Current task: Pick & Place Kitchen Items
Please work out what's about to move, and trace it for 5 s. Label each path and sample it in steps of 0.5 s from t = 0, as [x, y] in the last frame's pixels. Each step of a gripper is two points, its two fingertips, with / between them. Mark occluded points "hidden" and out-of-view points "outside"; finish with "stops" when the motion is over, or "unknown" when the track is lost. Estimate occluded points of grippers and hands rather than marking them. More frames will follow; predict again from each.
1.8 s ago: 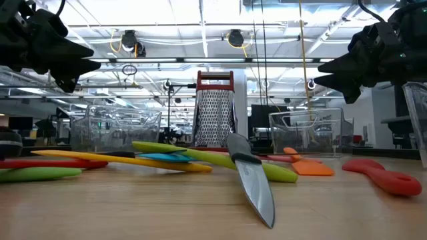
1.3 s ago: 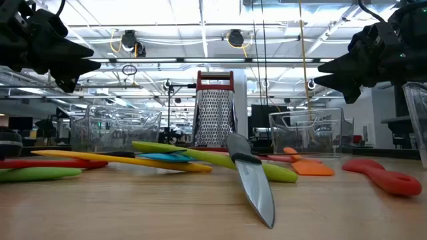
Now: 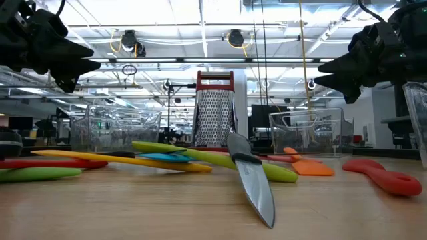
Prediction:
robot's right gripper: [319, 69]/[315, 80] [319, 68]/[315, 78] [319, 68]/[315, 78] [318, 67]/[315, 81] [317, 69]/[315, 81] [318, 69]/[315, 81] [317, 68]/[315, 81] [324, 32]/[317, 47] [324, 36]/[316, 51] [323, 38]/[316, 52] [323, 0]/[313, 16]

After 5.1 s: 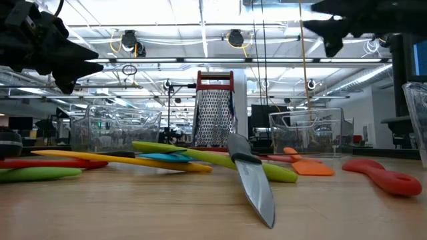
robot's right gripper: [311, 9]/[303, 23] [255, 32]/[253, 41] [227, 79]/[227, 82] [231, 122]/[237, 122] [234, 139]/[241, 138] [234, 146]/[241, 142] [237, 147]/[246, 144] [238, 153]/[250, 151] [232, 149]/[245, 147] [228, 129]/[240, 132] [237, 139]/[249, 140]

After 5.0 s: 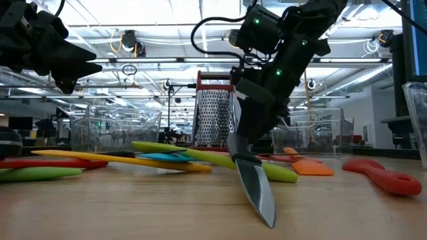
small black-handled knife: [255, 153] [255, 153] [256, 153] [256, 153] [257, 153] [258, 153] [258, 153] [258, 153] [258, 153] [261, 152] [264, 148]
robot's right gripper: [237, 139]/[249, 140] [244, 149]/[255, 148] [233, 142]/[246, 144] [235, 147]/[246, 147] [235, 168]/[246, 164] [237, 164]/[245, 161] [237, 149]/[240, 149] [236, 149]/[239, 148] [243, 155]/[251, 152] [246, 160]/[250, 158] [244, 158]/[246, 158]

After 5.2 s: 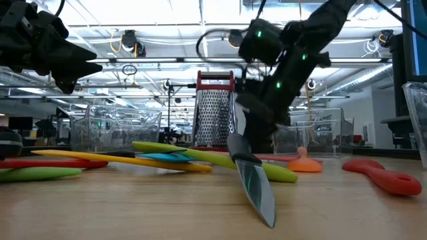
small black-handled knife: [266, 147] [261, 76] [228, 37] [224, 33] [234, 23] [239, 13] [240, 10] [239, 16] [229, 39] [227, 45] [223, 61]
robot's left gripper: [102, 69]/[96, 59] [102, 69]/[97, 55] [109, 49]/[104, 31] [134, 23]/[129, 2] outside [201, 5]/outside [207, 16]/outside [210, 33]/outside [206, 50]/[212, 16] [209, 62]/[214, 41] [202, 62]/[203, 59]
robot's right gripper: [242, 146]/[244, 146] [236, 66]/[237, 68] [216, 29]/[216, 29] [210, 25]/[209, 23] [218, 15]/[218, 10] [222, 1]/outside [222, 1]/outside [220, 9]/[218, 4] [209, 39]/[208, 33] [208, 39]/[207, 34] [210, 43]/[209, 36]

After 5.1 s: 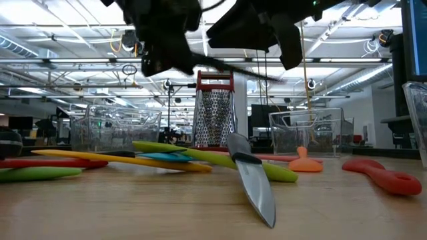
small black-handled knife: [222, 65] [195, 81] hidden hidden hidden hidden hidden [116, 49] [106, 81] [109, 95] [112, 109]
robot's left gripper: [192, 74]/[193, 72] [174, 88]/[176, 87] [167, 43]/[169, 42] outside outside outside outside [96, 63]/[99, 62] [90, 84]/[92, 84] [92, 99]/[94, 100] [100, 107]/[103, 107]
robot's right gripper: [212, 42]/[210, 35] [230, 43]/[232, 30] [269, 75]/[270, 62] [271, 56]/[269, 50] [271, 48]/[268, 42] [272, 40]/[267, 35] stops

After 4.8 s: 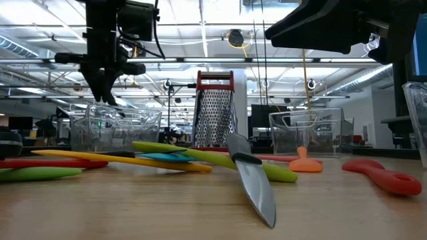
small black-handled knife: [111, 101] [113, 120] [113, 130] [115, 132] [117, 133] [119, 147] stops
robot's left gripper: [99, 102]/[102, 103] [95, 123]/[97, 124] [100, 133]/[102, 134] [101, 134]/[106, 135] [105, 135]/[110, 135] [102, 134]/[113, 135] [116, 91]/[127, 87] [91, 65]/[101, 54] [59, 82]/[67, 69] [164, 83]/[158, 77] [202, 54]/[190, 66]
robot's right gripper: [272, 41]/[267, 36] [272, 41]/[267, 36] [272, 41]/[267, 36] [272, 41]/[267, 36] [272, 41]/[267, 36] [272, 41]/[267, 36] [272, 41]/[267, 36] [272, 41]/[267, 36] [272, 41]/[267, 36] [273, 45]/[268, 41] [276, 64]/[274, 60]

